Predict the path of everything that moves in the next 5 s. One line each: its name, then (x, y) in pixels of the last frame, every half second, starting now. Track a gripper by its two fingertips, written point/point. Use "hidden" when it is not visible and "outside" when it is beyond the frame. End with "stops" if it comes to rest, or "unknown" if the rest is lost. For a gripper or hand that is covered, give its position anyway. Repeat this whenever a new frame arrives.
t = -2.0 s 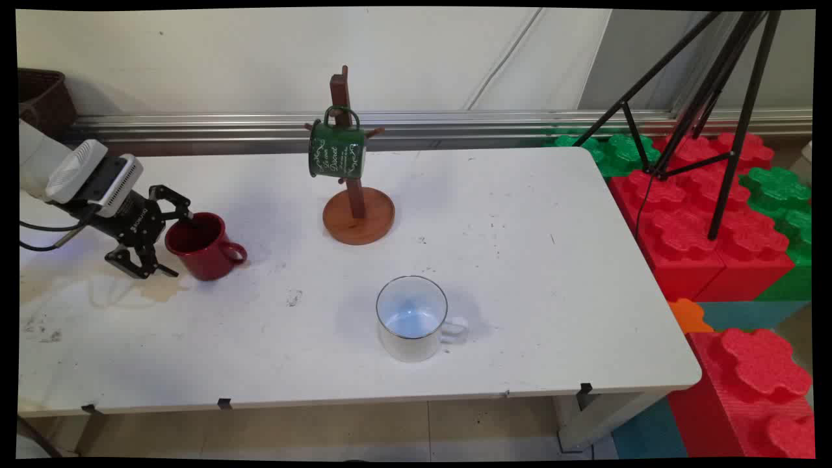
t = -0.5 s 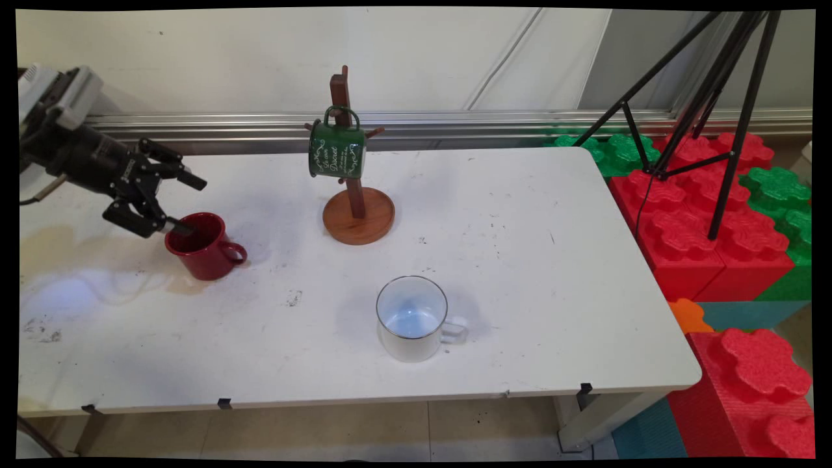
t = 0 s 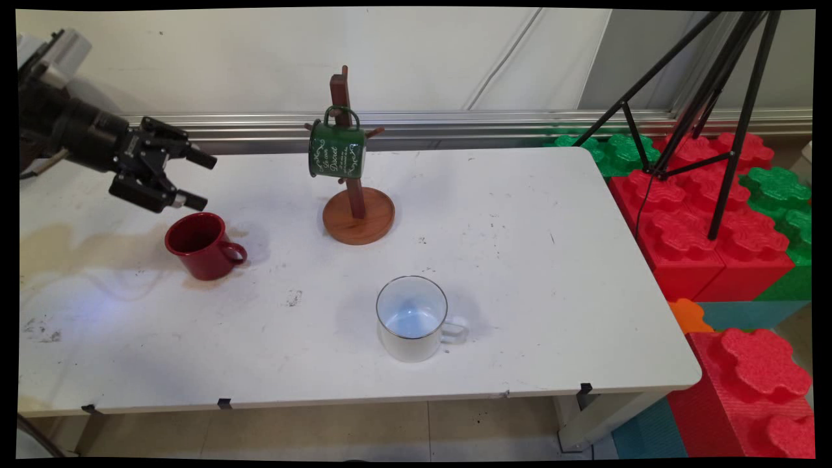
black two-finger gripper: (204, 205)/(214, 164) (223, 181)/(231, 143) (254, 165)/(257, 131) (283, 164)/(283, 134) (304, 166)/(302, 138) (323, 168)/(320, 142) (331, 167)/(327, 142) (335, 167)/(331, 144) (341, 164)/(337, 153) stops

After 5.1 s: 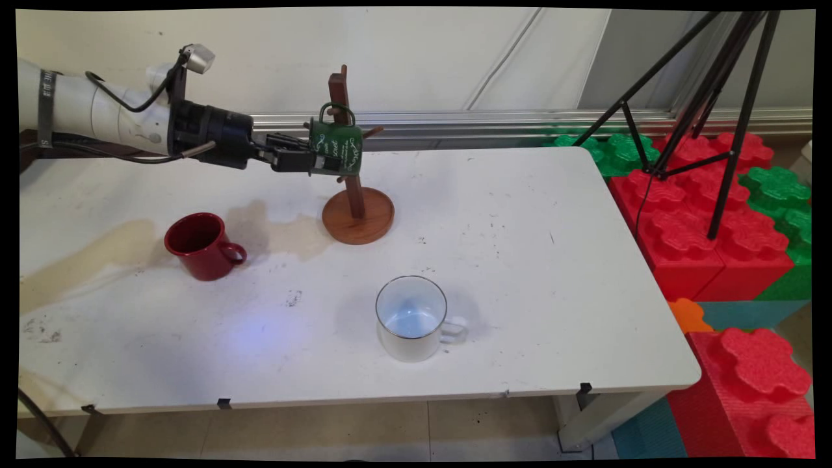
green mug with white lettering: (335, 146) (335, 148) (331, 155) (323, 164) (309, 172) (282, 179) (258, 174) (248, 166) (243, 159) (243, 159) (244, 166)
black two-finger gripper: (339, 166)/(337, 157) (338, 163)/(337, 156) (332, 171)/(331, 164) (324, 184)/(324, 175) (306, 194)/(307, 185) (278, 202)/(280, 193) (254, 197)/(257, 188) (242, 189)/(246, 180) stops

